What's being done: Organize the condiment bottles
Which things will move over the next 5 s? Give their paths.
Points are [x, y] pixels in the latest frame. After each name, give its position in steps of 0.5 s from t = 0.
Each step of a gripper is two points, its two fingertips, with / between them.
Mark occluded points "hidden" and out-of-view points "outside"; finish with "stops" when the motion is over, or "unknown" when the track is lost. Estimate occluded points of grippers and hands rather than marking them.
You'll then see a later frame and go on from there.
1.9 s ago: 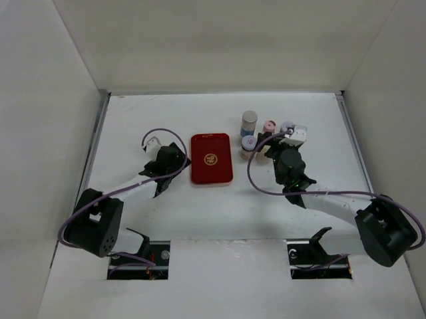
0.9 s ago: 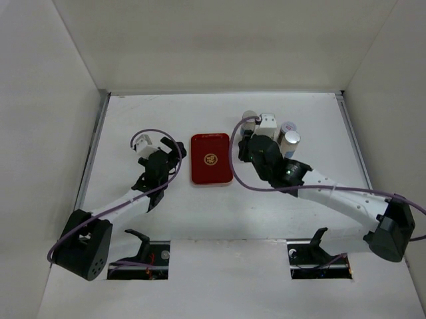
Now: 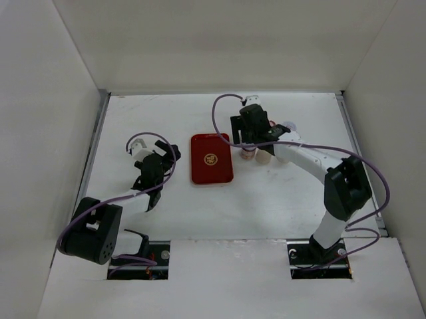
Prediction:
short white-lidded jar with red label: [248, 147] [248, 147] [248, 147] [246, 146] [221, 143] [199, 141] [199, 141] [199, 141] [199, 141] [199, 141] hidden
tall blue-label shaker with grey lid: hidden hidden hidden hidden [248, 126] [248, 126] [248, 126] [248, 126] [244, 129] [225, 138] [200, 155]
robot's right gripper: [237, 136]/[257, 132] [240, 141]/[258, 137] [240, 142]/[257, 138] [243, 142]/[257, 139] [212, 133]/[228, 128] [192, 137]/[206, 131] [198, 133]/[216, 126] [243, 109]/[266, 109] [241, 116]/[255, 114] [222, 125]/[237, 121] [190, 146]/[204, 140]

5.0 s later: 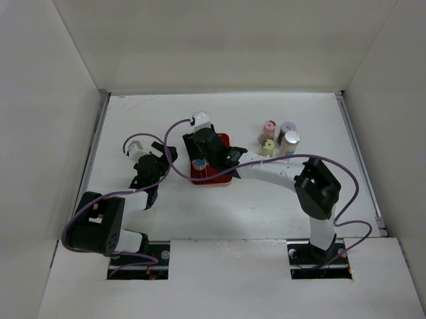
tall blue-label shaker with shiny silver lid: [288, 147] [288, 147] [288, 147] [288, 147] [288, 147] [291, 146] [258, 149] [211, 161] [201, 166] stops
robot's right gripper: [189, 146]/[204, 140] [189, 142]/[204, 136] [185, 140]/[205, 132] [247, 113]/[272, 114] [285, 129]/[308, 134] [285, 133]/[300, 138] [267, 117]/[285, 119] [199, 152]/[214, 147] [192, 158]/[207, 153] [186, 159]/[206, 151] [251, 129]/[273, 130]

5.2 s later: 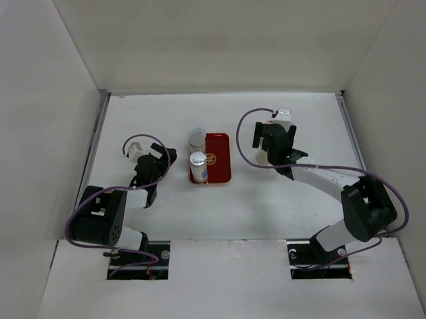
yellow-capped spice bottle: [266, 152] [258, 148] [227, 134] [220, 138] stops
pink-capped spice bottle: [268, 132] [268, 132] [268, 132] [268, 132] [268, 132] [267, 132] [260, 134] [223, 147] [220, 152] stops
robot's right gripper: [259, 136]/[281, 138] [259, 141]/[271, 142] [221, 123]/[232, 122] [212, 129]/[228, 127] [233, 116]/[250, 116] [261, 120]/[278, 122] [262, 124]/[274, 126] [220, 136]/[232, 134] [214, 144]/[228, 142] [233, 129]/[253, 129] [280, 123]/[301, 129]

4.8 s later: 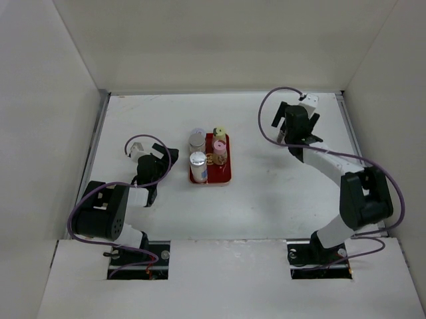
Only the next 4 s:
short dark jar with pale lid: [286, 134] [286, 134] [276, 139] [240, 156] [223, 167] stops
robot's right gripper: [280, 117]/[300, 124] [280, 126]/[298, 131] [272, 133]/[287, 136] [227, 154]/[243, 151] [215, 162]/[230, 158] [209, 161]/[229, 157] [249, 150]/[271, 152] [251, 151]/[272, 153] [243, 153]/[265, 154]

